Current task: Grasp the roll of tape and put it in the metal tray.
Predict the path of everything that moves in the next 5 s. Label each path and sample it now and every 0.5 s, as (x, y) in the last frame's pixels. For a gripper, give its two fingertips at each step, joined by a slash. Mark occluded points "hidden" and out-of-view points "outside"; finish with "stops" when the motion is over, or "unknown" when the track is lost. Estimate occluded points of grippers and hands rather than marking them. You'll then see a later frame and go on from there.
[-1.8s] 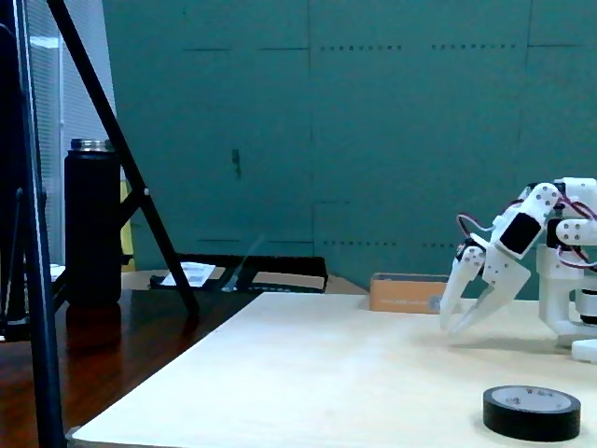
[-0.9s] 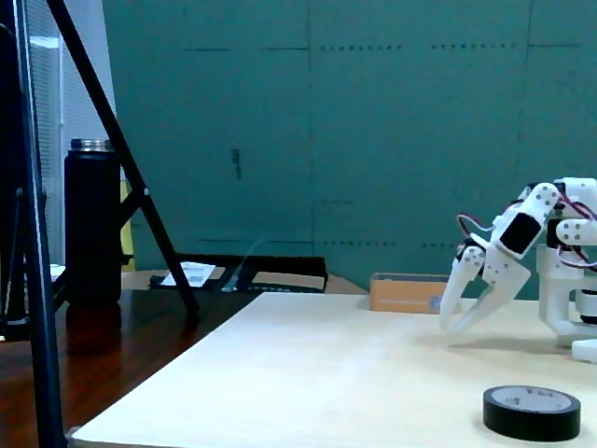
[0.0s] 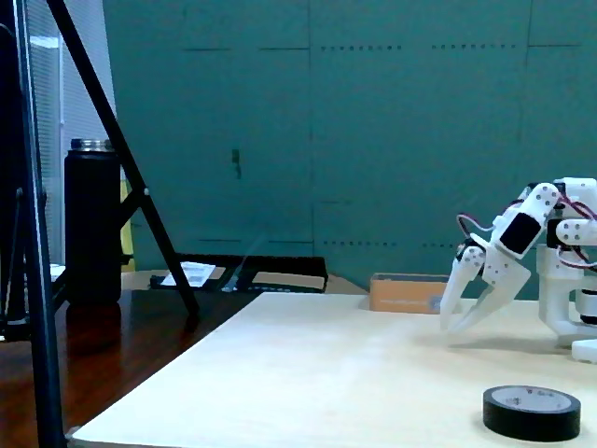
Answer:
white robot gripper: (443, 328)/(451, 333) (443, 328)/(451, 333) (443, 328)/(451, 333) (443, 328)/(451, 333) (443, 328)/(451, 333) (443, 328)/(451, 333) (437, 314)/(444, 319) (433, 241)/(438, 248) (429, 169)/(434, 176) (437, 193)/(445, 199) (493, 264)/(501, 267)

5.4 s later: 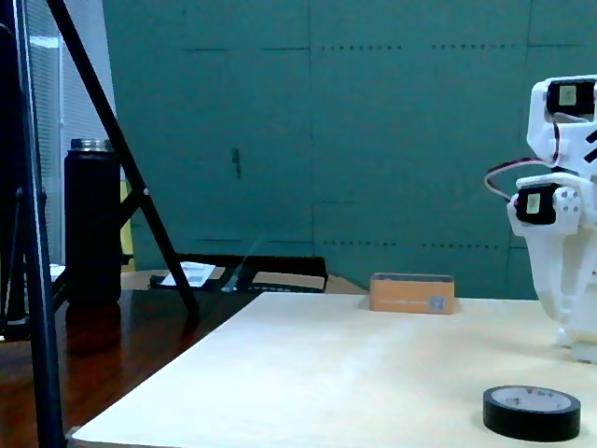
black tape roll: (532, 413) (532, 413) (532, 413) (532, 413) (532, 413) (532, 413) (486, 365) (434, 309) (383, 252) (333, 193) (432, 219)
white robot gripper: (556, 319)/(565, 322) (555, 356)/(565, 358) (553, 394)/(567, 391) (540, 405)/(572, 391) (528, 414)/(574, 402) (524, 421)/(576, 411) (489, 372)/(531, 368) (449, 316)/(480, 319) (401, 258)/(422, 266) (342, 197)/(354, 208) (441, 225)/(450, 231)

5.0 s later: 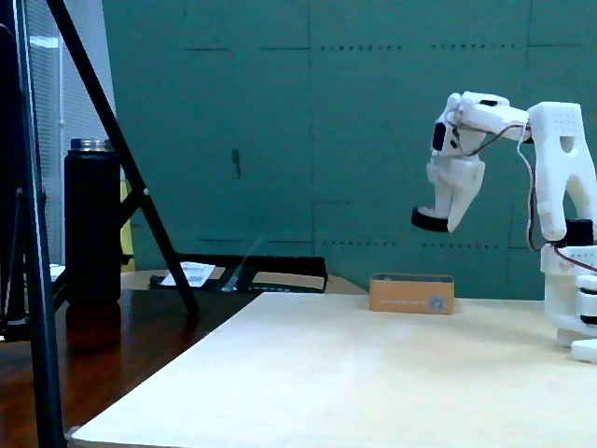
black tape roll: (432, 219) (423, 248) (419, 252) hidden hidden hidden hidden hidden hidden hidden hidden
white robot gripper: (441, 225)/(450, 231) (434, 250)/(443, 256) (430, 254)/(440, 259) (427, 254)/(438, 259) (423, 255)/(437, 259) (373, 208)/(388, 217) (330, 119)/(339, 130) (399, 109)/(403, 117) (450, 197)/(453, 204) (461, 324)/(465, 329) (461, 328)/(466, 333)

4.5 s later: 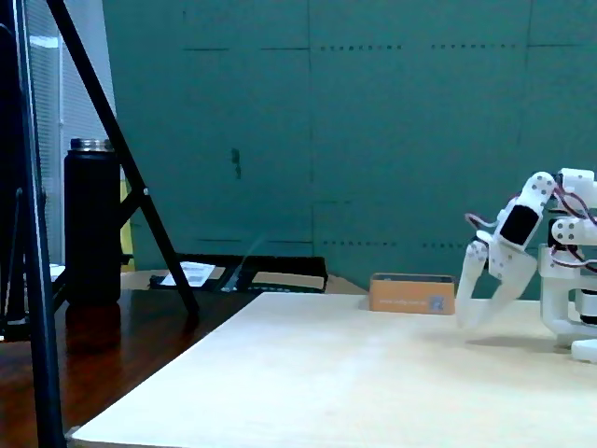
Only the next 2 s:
white robot gripper: (461, 324)/(465, 329) (461, 328)/(466, 333) (461, 331)/(467, 337) stops

